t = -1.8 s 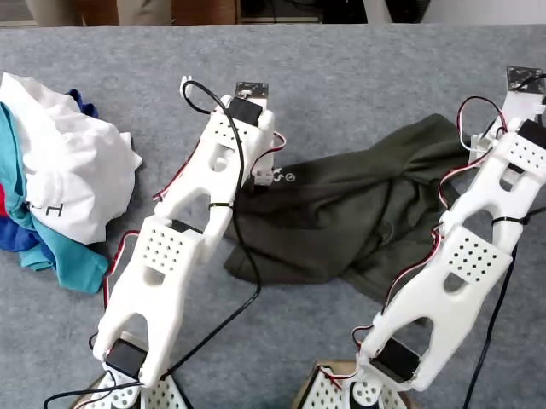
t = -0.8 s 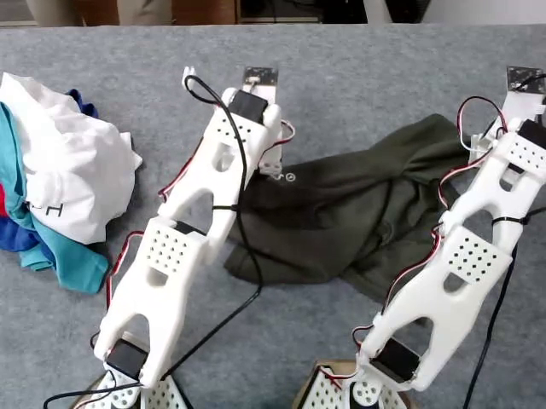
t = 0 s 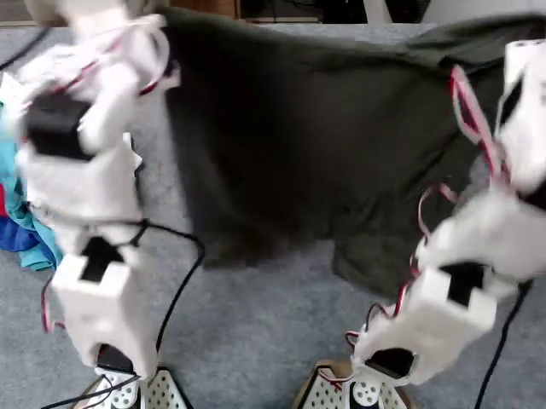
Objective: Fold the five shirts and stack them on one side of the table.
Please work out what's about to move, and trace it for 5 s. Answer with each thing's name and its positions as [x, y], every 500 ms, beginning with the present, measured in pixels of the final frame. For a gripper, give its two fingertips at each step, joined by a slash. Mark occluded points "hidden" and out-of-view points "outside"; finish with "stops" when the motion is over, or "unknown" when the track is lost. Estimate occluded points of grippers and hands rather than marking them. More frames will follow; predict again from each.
dark green printed T-shirt: [340, 143] [299, 162] [307, 164] [313, 166] [309, 165] [308, 149] [314, 158] [324, 184] [327, 198] [324, 204] [323, 210]
left gripper: [160, 43]/[154, 41] [10, 60]/[2, 61] [78, 62]/[71, 63] [139, 61]/[133, 63] [166, 50]/[160, 50] [172, 30]/[166, 30] [175, 66]/[169, 65] [176, 138]/[170, 137] [174, 180]/[168, 179] [169, 202]/[163, 201] [166, 222]/[160, 220]
right gripper: [522, 58]/[529, 60] outside outside [486, 49]/[493, 48] [429, 54]/[435, 53] [425, 34]/[432, 33] [439, 58]/[446, 58] [464, 111]/[470, 111] [468, 160]/[474, 159] [457, 206]/[463, 205] [448, 247]/[454, 245]

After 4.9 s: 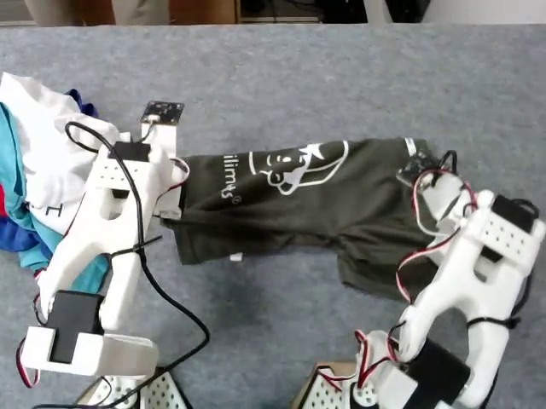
dark green printed T-shirt: [322, 210] [326, 211] [328, 211] [328, 211] [328, 211] [327, 211] [326, 211] [323, 207] [319, 202] stops
left gripper: [165, 220]/[160, 218] [168, 233]/[161, 231] [173, 243]/[162, 239] [181, 250]/[163, 242] [188, 256]/[164, 244] [192, 236]/[167, 227] [194, 190]/[179, 188] [184, 174]/[174, 173] [176, 152]/[166, 152] [170, 138]/[159, 138] [164, 130]/[153, 130]
right gripper: [448, 245]/[454, 243] [446, 260]/[452, 258] [444, 270]/[451, 266] [440, 272]/[452, 264] [436, 275]/[452, 263] [429, 253]/[447, 242] [410, 203]/[429, 192] [411, 182]/[427, 175] [418, 162]/[433, 156] [420, 151]/[435, 145] [416, 147]/[432, 141]

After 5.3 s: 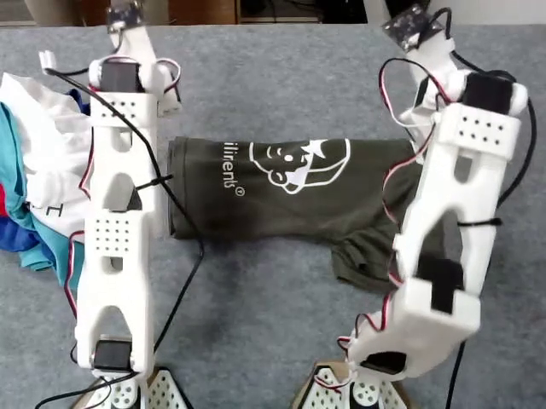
left gripper: [160, 126]/[150, 126] [171, 189]/[161, 187] [172, 219]/[163, 216] [160, 198]/[149, 196] [160, 193]/[150, 191] [143, 237]/[133, 234] [131, 251]/[114, 244] stops
right gripper: [415, 145]/[431, 138] [417, 191]/[432, 184] [421, 216]/[435, 208] [427, 208]/[441, 199] [420, 245]/[434, 233] [401, 291]/[412, 271] [398, 305]/[408, 278] [396, 306]/[406, 277] [391, 305]/[400, 276] [389, 305]/[398, 278] [387, 305]/[395, 280]

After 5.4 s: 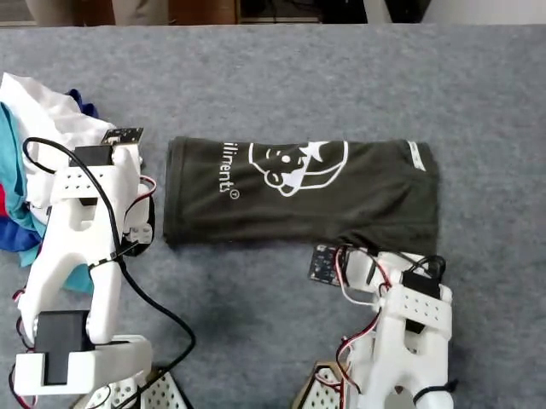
left gripper: [132, 253]/[114, 245] [132, 253]/[114, 245] [132, 253]/[114, 245] [132, 253]/[114, 245] [132, 253]/[114, 245] [132, 253]/[114, 245] [132, 253]/[114, 245] [130, 253]/[112, 246] [123, 254]/[106, 248] [117, 255]/[100, 250] [117, 255]/[100, 250]
right gripper: [386, 305]/[393, 281] [387, 301]/[393, 281] [388, 297]/[394, 280] [387, 298]/[393, 277] [384, 300]/[392, 276] [383, 299]/[390, 279] [387, 298]/[393, 282] [394, 298]/[401, 278] [395, 299]/[402, 276] [396, 299]/[403, 273] [393, 300]/[399, 276]

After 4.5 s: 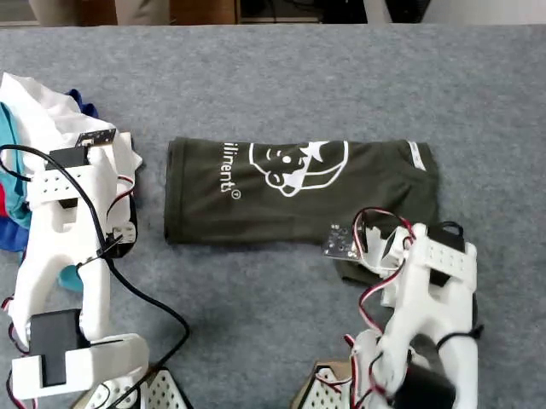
right gripper: [396, 299]/[403, 273] [393, 300]/[399, 276] [392, 298]/[398, 277] [392, 294]/[399, 275] [393, 291]/[400, 273] [393, 288]/[401, 270] [393, 284]/[402, 267] [393, 281]/[402, 264] [394, 276]/[406, 260] [392, 274]/[410, 257] [389, 279]/[413, 259]

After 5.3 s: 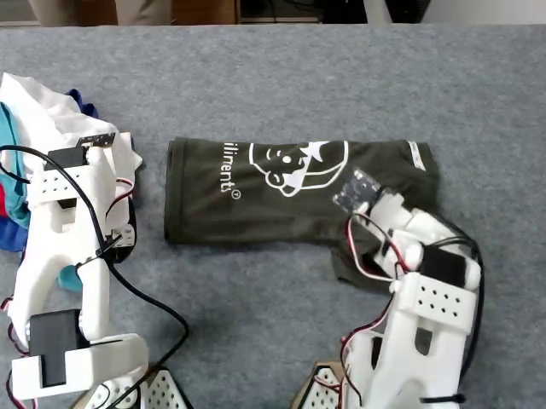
dark green printed T-shirt: [314, 200] [314, 200] [314, 200] [314, 200] [314, 200] [314, 200] [313, 199] [305, 191] [302, 188] stops
left gripper: [117, 259]/[100, 253] [117, 259]/[100, 253] [117, 259]/[100, 253] [117, 260]/[100, 254] [118, 263]/[101, 257] [119, 266]/[102, 259] [119, 266]/[102, 259] [119, 266]/[102, 259] [119, 257]/[102, 251] [118, 246]/[101, 240] [118, 237]/[101, 232]
right gripper: [392, 286]/[415, 265] [387, 301]/[403, 273] [387, 304]/[402, 276] [385, 303]/[396, 281] [388, 293]/[392, 285] [388, 287]/[391, 281] [395, 252]/[397, 246] [404, 192]/[405, 186] [404, 172]/[411, 165] [403, 164]/[417, 155] [402, 157]/[421, 147]

